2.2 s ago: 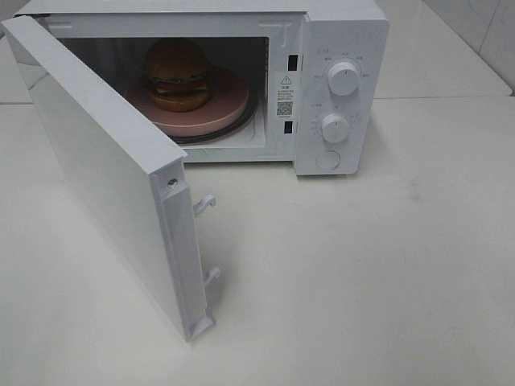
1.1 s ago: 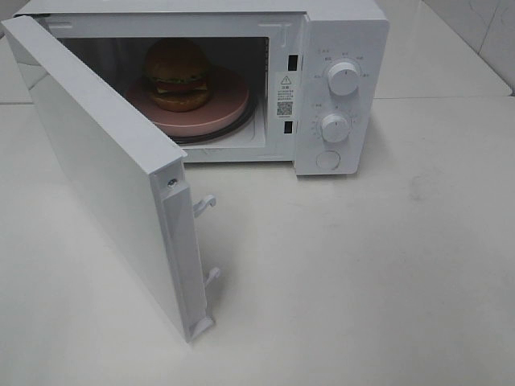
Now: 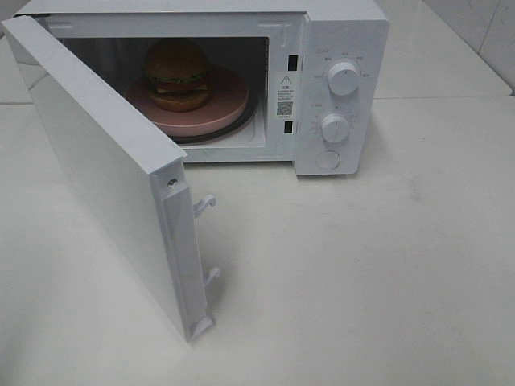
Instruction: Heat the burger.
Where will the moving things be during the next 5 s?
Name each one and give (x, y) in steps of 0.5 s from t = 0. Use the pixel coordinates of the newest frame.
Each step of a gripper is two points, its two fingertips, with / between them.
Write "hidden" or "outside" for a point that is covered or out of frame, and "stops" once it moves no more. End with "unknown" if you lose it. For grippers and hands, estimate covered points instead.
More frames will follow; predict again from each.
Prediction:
white microwave door: (109, 169) (109, 169) (109, 169) (109, 169) (109, 169) (137, 143) (160, 116) (164, 103) (166, 100) stops
left gripper: outside outside outside outside (40, 150)/(0, 142) (100, 135)/(48, 127) (161, 117)/(105, 110) (203, 104)/(148, 98) (231, 103)/(178, 96) (237, 102)/(184, 96) (239, 105)/(187, 98)

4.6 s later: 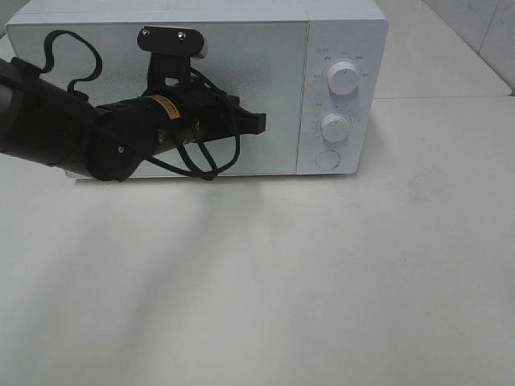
left gripper: (237, 101)/(184, 96) (240, 105)/(188, 98) (209, 153)/(157, 140) (182, 261)/(101, 230) (51, 207)/(0, 187) outside outside outside outside outside outside

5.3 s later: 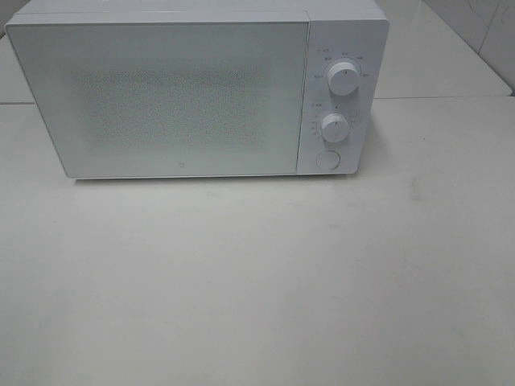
right gripper: outside outside outside outside (487, 109)/(513, 106) (449, 129)/(501, 127) (412, 149)/(486, 149) (352, 158)/(424, 158) (327, 145)/(393, 144) (320, 126)/(378, 126) (313, 125)/(367, 125)

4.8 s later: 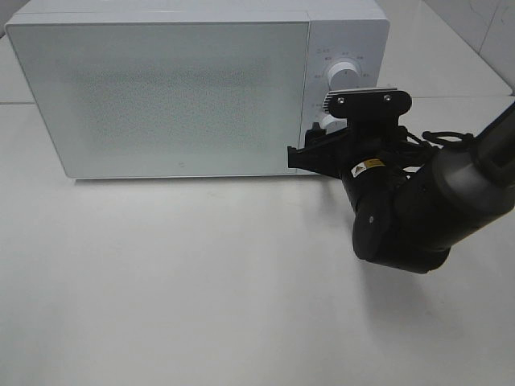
right gripper: (315, 125)/(370, 125) (308, 124)/(360, 124) (320, 126)/(348, 126) (321, 124)/(348, 129) (325, 121)/(344, 133) (329, 117)/(339, 137) (332, 113)/(335, 141) (335, 113)/(333, 142) (331, 114)/(337, 161) (328, 149)/(354, 183) (345, 211)/(378, 219)

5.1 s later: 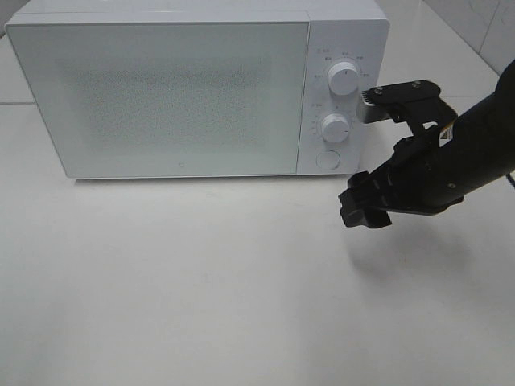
right gripper: (348, 219)/(381, 224) (403, 214)/(441, 215) (469, 211)/(503, 211) outside outside outside outside outside (470, 113)/(480, 111) (458, 124)/(468, 122) (448, 138)/(457, 137)

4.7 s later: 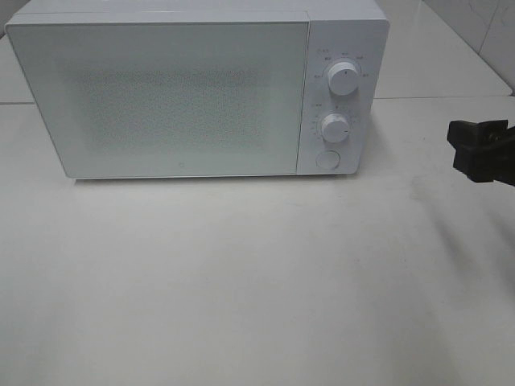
right gripper: (451, 131)/(460, 129) (446, 143)/(456, 142) (407, 157)/(417, 156) (360, 172)/(370, 172) (327, 173)/(336, 173) (337, 179)/(343, 182) (347, 185)/(350, 191) (349, 184)/(350, 192) (340, 173)/(341, 180) (331, 161)/(332, 169) (328, 158)/(329, 165)

